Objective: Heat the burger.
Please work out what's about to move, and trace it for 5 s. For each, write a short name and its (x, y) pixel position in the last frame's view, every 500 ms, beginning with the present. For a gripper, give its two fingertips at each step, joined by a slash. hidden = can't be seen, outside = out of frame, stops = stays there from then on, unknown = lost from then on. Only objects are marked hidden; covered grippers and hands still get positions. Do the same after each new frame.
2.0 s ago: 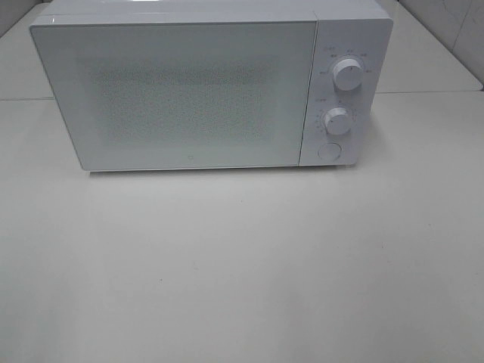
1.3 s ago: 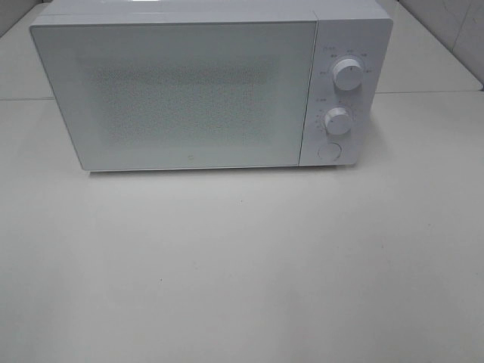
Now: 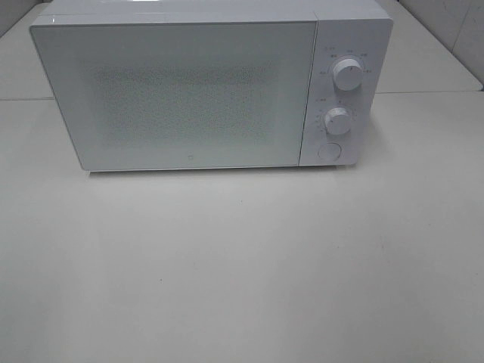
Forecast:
right gripper: outside outside outside (455, 79)/(457, 84) (437, 113)/(439, 117) (399, 153)/(401, 158) (367, 165)/(368, 170) (342, 164)/(344, 170) (326, 161)/(328, 167) (330, 149)/(331, 155) (330, 147)/(331, 153)

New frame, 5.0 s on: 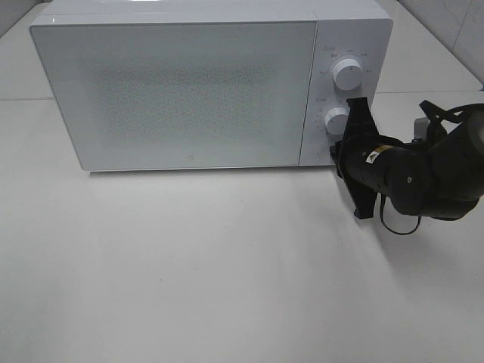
white microwave door: (184, 97) (184, 97) (184, 97) (154, 140) (115, 170) (112, 172) (110, 173) stops
right gripper: (330, 147)/(331, 153) (324, 147)/(325, 153) (322, 148)/(323, 154) (322, 148)/(323, 154) (324, 146)/(325, 151) (322, 136)/(328, 156) (319, 127)/(330, 161) (309, 142)/(331, 180) (326, 148)/(330, 183) (340, 149)/(335, 187) (352, 145)/(349, 193)

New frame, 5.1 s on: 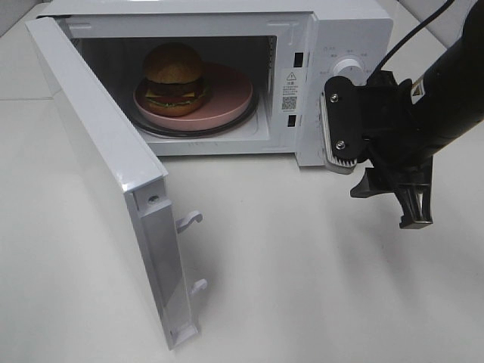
burger: (175, 80) (175, 80) (175, 80) (175, 80) (175, 80) (175, 80) (175, 80) (175, 80) (176, 80) (184, 81) (187, 85)
pink plate: (194, 97) (194, 97) (194, 97) (194, 97) (194, 97) (194, 97) (194, 97) (194, 97) (195, 97) (202, 98) (206, 101)
right gripper: (354, 144)/(352, 194) (354, 132)/(354, 210) (310, 112)/(316, 185) (266, 92)/(277, 160) (243, 90)/(252, 155) (225, 90)/(232, 152) (218, 91)/(219, 150) (211, 94)/(209, 149) (209, 104)/(208, 147) (212, 120)/(211, 132) (216, 122)/(214, 134)

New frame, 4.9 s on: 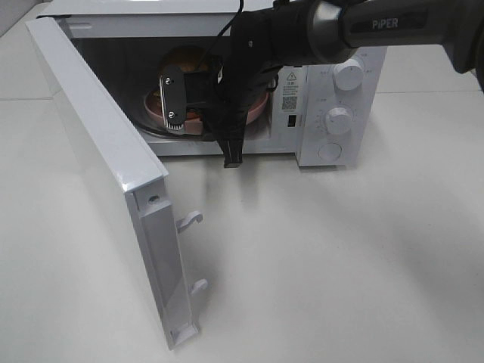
burger: (188, 83) (185, 91) (182, 90) (178, 91) (189, 103) (220, 111) (257, 115) (315, 116) (405, 121) (464, 126) (481, 127)
pink plate: (206, 100) (206, 108) (202, 108) (199, 110) (212, 122) (243, 133) (282, 142) (342, 151) (430, 163) (469, 167) (482, 155)
right gripper: (215, 121)/(213, 132) (220, 127)/(218, 139) (227, 127)/(225, 138) (236, 128)/(235, 139) (257, 139)/(256, 150) (295, 151)/(293, 163) (335, 163)/(333, 176) (382, 175)/(380, 190) outside outside outside

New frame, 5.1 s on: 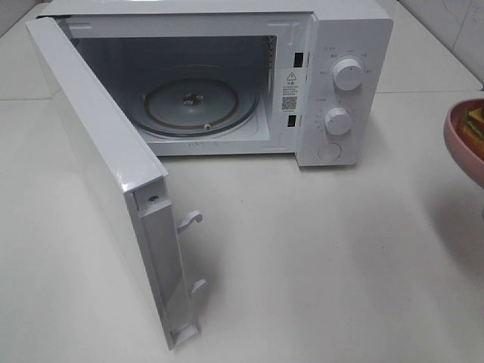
pink plate: (482, 151) hidden hidden hidden hidden hidden (482, 259) stops
right gripper: outside outside outside (482, 253)/(482, 280) (479, 253)/(479, 281) (473, 243)/(474, 279) (470, 219)/(465, 252) (481, 223)/(478, 259) outside outside outside

